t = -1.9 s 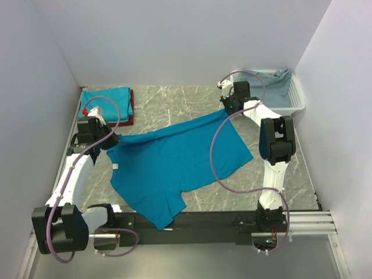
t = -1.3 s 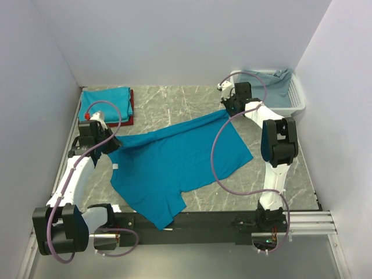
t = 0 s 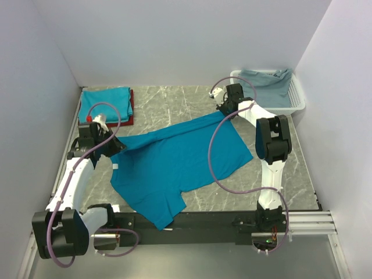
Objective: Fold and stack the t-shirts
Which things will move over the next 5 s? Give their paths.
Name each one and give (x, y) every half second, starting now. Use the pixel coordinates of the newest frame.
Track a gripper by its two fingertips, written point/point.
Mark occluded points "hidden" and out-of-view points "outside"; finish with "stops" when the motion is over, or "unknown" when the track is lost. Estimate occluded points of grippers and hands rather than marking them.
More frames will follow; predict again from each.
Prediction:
robot's left gripper: (126, 147)/(126, 147) (128, 151)/(128, 151) (128, 152)/(128, 152) (127, 151)/(127, 151) (127, 154)/(127, 154) (128, 156)/(128, 156) (127, 156)/(127, 156) (128, 159)/(128, 159) (128, 162)/(128, 162) (129, 164)/(129, 164) (131, 165)/(131, 165)
robot's right gripper: (228, 116)/(228, 116) (228, 119)/(228, 119) (229, 121)/(229, 121) (229, 117)/(229, 117) (230, 118)/(230, 118) (230, 119)/(230, 119) (231, 120)/(231, 120) (231, 119)/(231, 119) (231, 121)/(231, 121) (234, 120)/(237, 117) (231, 119)/(234, 116)

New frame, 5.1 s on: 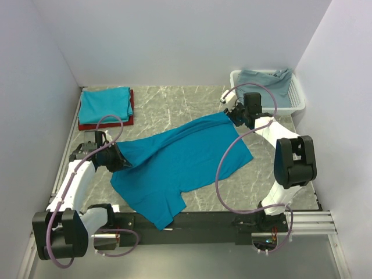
robot's left gripper: (131, 165)/(131, 165) (134, 167)/(134, 167) (136, 167)/(136, 167) (138, 170)/(140, 169) (137, 153)/(145, 150) (143, 146)/(151, 144) (144, 149)/(151, 148) (150, 153)/(151, 152) (156, 153)/(156, 153) (168, 164)/(174, 164) (171, 135)/(177, 135)
robot's right gripper: (231, 119)/(234, 115) (230, 119)/(233, 116) (230, 120)/(233, 116) (229, 120)/(233, 116) (226, 124)/(229, 120) (215, 125)/(218, 121) (216, 131)/(219, 127) (218, 131)/(221, 128) stops

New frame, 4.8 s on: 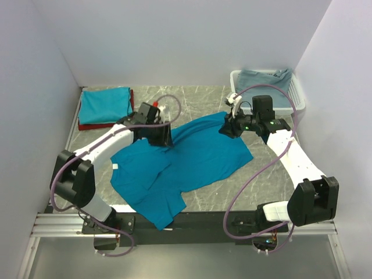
robot's left gripper: (166, 146)/(173, 146) (177, 136)/(182, 137) (180, 134)/(185, 134) (183, 137)/(184, 137) (185, 144)/(187, 145) (163, 133)/(175, 137) (148, 142)/(161, 146) (138, 135)/(153, 138) (136, 132)/(151, 135) stops
robot's right gripper: (219, 131)/(222, 127) (224, 129)/(227, 126) (224, 130)/(227, 127) (224, 131)/(226, 127) (224, 131)/(227, 128) (221, 131)/(224, 128) (225, 126)/(226, 121) (222, 123)/(222, 118) (223, 125)/(222, 121) (224, 124)/(224, 123) (226, 126)/(226, 126)

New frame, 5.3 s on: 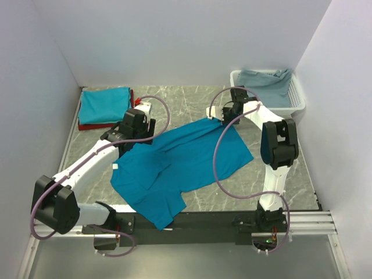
teal-blue t-shirt: (176, 164) (176, 164) (176, 164) (176, 164) (176, 164) (176, 164) (176, 164) (176, 163) (177, 161) (175, 159) (172, 157)
robot's left gripper: (136, 132)/(150, 136) (136, 133)/(150, 136) (134, 133)/(150, 136) (120, 127)/(137, 125) (120, 143)/(120, 143) (121, 146)/(121, 146) (118, 142)/(120, 140) (115, 140)/(120, 137) (119, 150)/(121, 148) (117, 151)/(117, 150) (112, 140)/(112, 140)
robot's right gripper: (228, 122)/(228, 122) (228, 121)/(228, 121) (230, 131)/(230, 124) (224, 111)/(224, 111) (222, 118)/(222, 118) (224, 116)/(224, 116) (224, 115)/(224, 115) (221, 111)/(221, 111) (217, 103)/(217, 103) (216, 81)/(216, 80) (216, 102)/(217, 102)

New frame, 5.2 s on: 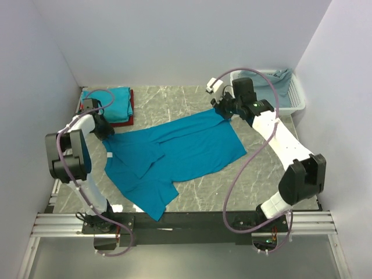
robot's left gripper: (109, 138)/(113, 135) (105, 115)/(121, 109) (105, 130)/(122, 126) (104, 142)/(120, 136) (104, 142)/(120, 137) (107, 138)/(123, 134) (121, 136)/(136, 138) (137, 142)/(149, 157) (150, 162)/(154, 178) (154, 167)/(157, 180) (151, 166)/(154, 179)
robot's right gripper: (215, 112)/(217, 110) (203, 159)/(201, 151) (174, 204)/(168, 196) (165, 213)/(159, 206) (162, 212)/(158, 208) (160, 205)/(160, 205) (160, 187)/(160, 187) (159, 180)/(159, 180) (161, 169)/(161, 169) stops

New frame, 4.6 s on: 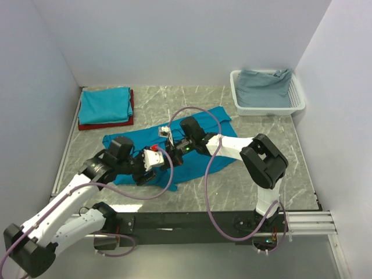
robot's left gripper: (153, 164)/(156, 177) (151, 166)/(155, 178) (154, 165)/(156, 173) (154, 168)/(154, 168) (154, 168)/(154, 168) (153, 168)/(153, 168) (153, 168)/(153, 168) (153, 168)/(153, 168) (152, 168)/(152, 168) (149, 165)/(149, 165) (144, 158)/(144, 158)
robot's right gripper: (160, 169)/(160, 169) (160, 169)/(160, 169) (160, 169)/(160, 169) (170, 162)/(170, 156) (234, 153)/(233, 145) (243, 152)/(240, 145) (240, 152)/(238, 146) (239, 151)/(239, 150) (241, 149)/(241, 149) (241, 147)/(241, 147) (240, 138)/(240, 138)

